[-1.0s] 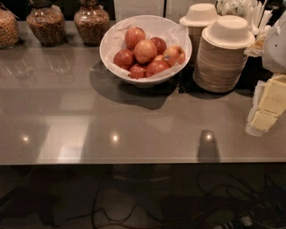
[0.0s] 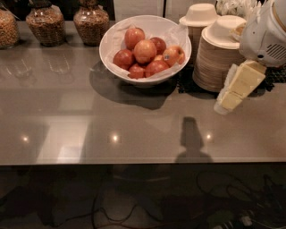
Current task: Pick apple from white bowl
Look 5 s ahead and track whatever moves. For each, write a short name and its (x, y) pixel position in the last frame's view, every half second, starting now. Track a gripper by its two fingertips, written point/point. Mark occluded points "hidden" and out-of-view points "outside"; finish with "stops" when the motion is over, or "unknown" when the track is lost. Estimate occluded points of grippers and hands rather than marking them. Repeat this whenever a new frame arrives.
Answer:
robot gripper: (221, 112)/(218, 109) (190, 89)/(187, 85) (162, 71)/(160, 68) (160, 72)/(158, 69) (151, 74)/(148, 70) (144, 74)/(141, 71) (140, 75)/(138, 71) (140, 72)/(139, 68) (141, 68)/(140, 64) (139, 69)/(140, 62) (140, 67)/(143, 55)

